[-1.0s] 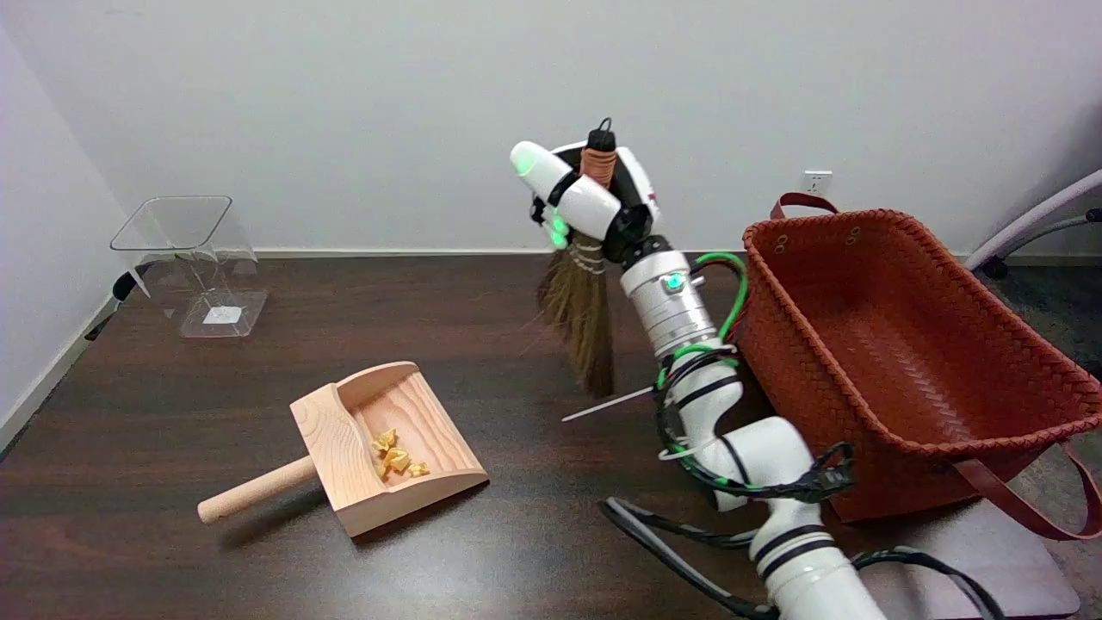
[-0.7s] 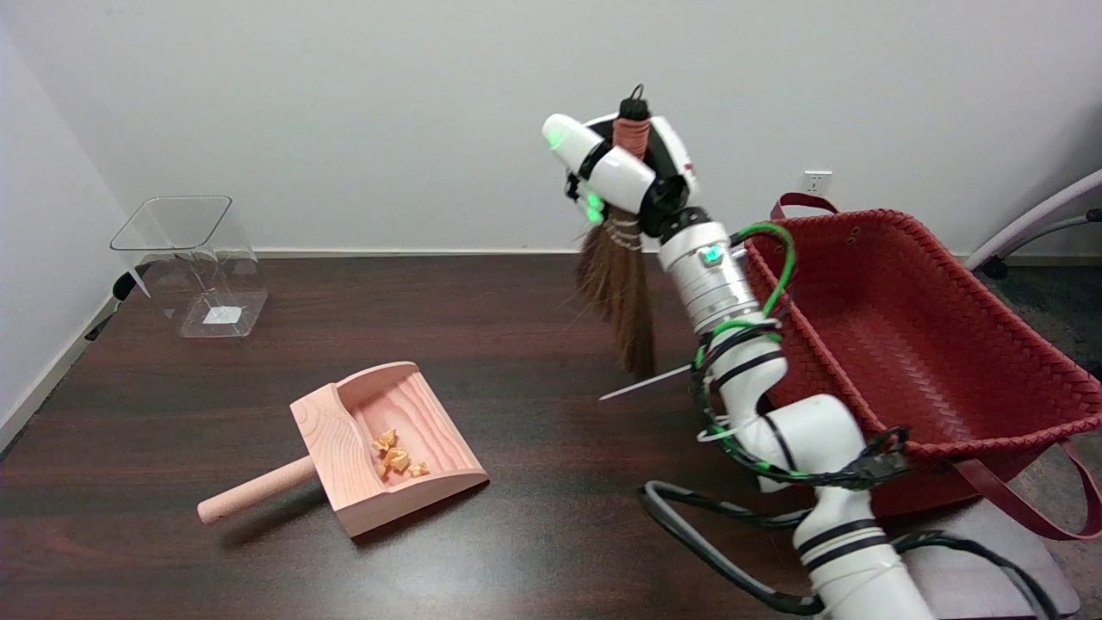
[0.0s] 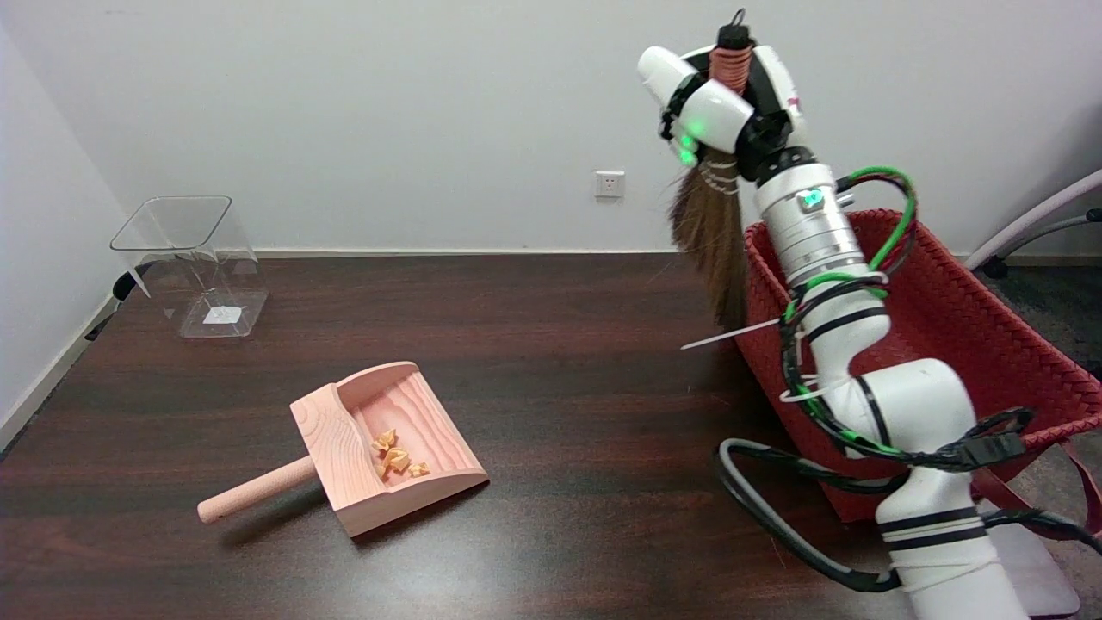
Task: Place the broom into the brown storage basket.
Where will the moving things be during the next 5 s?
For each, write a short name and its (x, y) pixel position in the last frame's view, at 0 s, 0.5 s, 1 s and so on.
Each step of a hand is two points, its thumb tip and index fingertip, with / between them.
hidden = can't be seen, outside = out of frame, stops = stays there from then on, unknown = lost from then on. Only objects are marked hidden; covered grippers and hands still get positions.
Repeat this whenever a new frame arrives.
small straw broom: (716, 186) (790, 157) (857, 153) (848, 185) (839, 217) (825, 247) (794, 267) (780, 273) (767, 279) stops
reddish-brown woven basket: (902, 360) (902, 360) (902, 360) (902, 360) (902, 360) (901, 359) (894, 356) (881, 353) (869, 349) stops
white five-fingered robot hand: (649, 60)/(680, 76) (732, 26)/(761, 41) (814, 17)/(844, 33) (806, 58)/(834, 74) (799, 98)/(824, 115) (785, 137)/(809, 154) (749, 169)/(771, 181) (747, 159)/(765, 154) (746, 148)/(759, 128) (772, 123)/(782, 97) (804, 98)/(813, 73)

